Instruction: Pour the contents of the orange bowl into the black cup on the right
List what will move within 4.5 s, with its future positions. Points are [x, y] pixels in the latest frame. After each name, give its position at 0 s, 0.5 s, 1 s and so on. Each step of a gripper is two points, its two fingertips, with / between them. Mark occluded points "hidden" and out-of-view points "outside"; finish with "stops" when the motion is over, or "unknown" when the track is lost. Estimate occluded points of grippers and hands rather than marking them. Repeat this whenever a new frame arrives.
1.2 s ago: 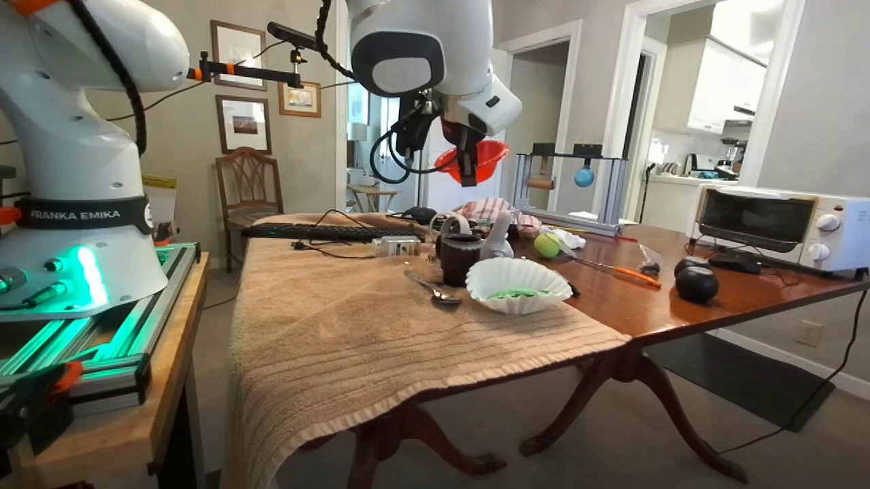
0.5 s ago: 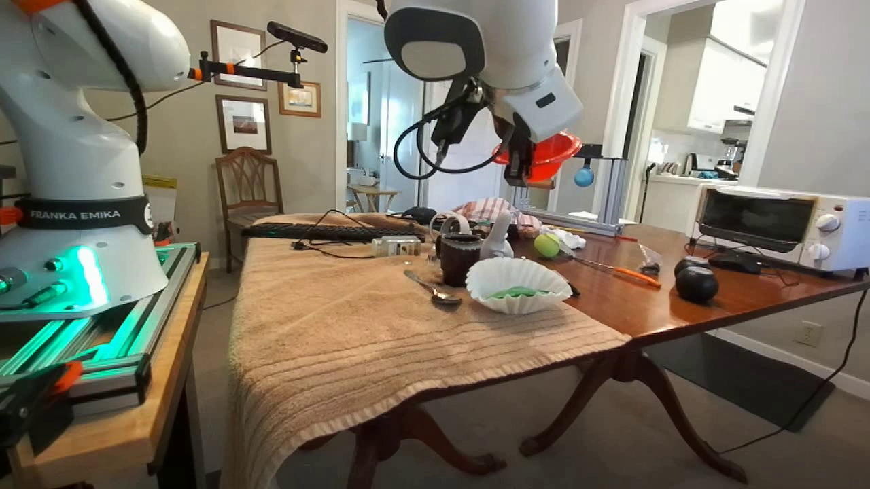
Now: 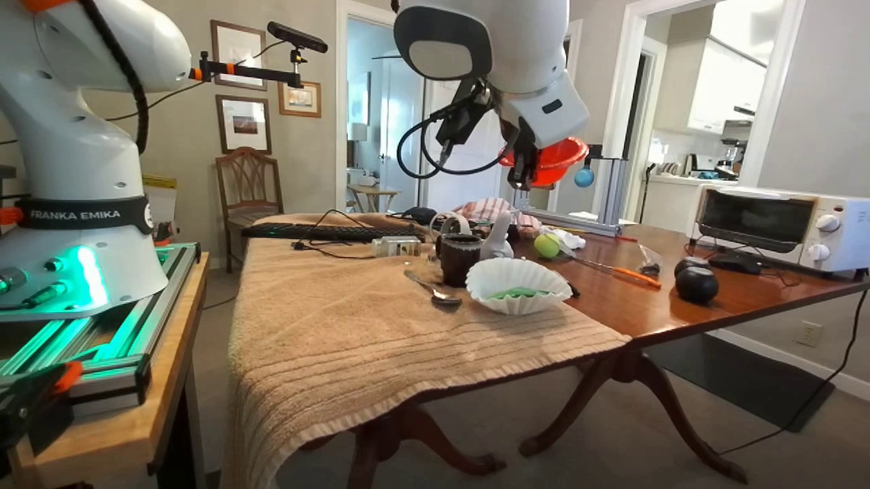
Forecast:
orange plastic bowl: [545, 162] [581, 159] [610, 162] [621, 182] [622, 208] [622, 232] [626, 254] [632, 271] [634, 280] [636, 281]
gripper: [528, 187]/[529, 184] [553, 179]/[554, 177] [599, 182]/[600, 179] [595, 195]/[596, 193] [609, 222]/[611, 220] [603, 240]/[604, 238] [603, 269]/[605, 268] [609, 289]/[611, 288] [615, 299]/[619, 294] [612, 300]/[627, 279]

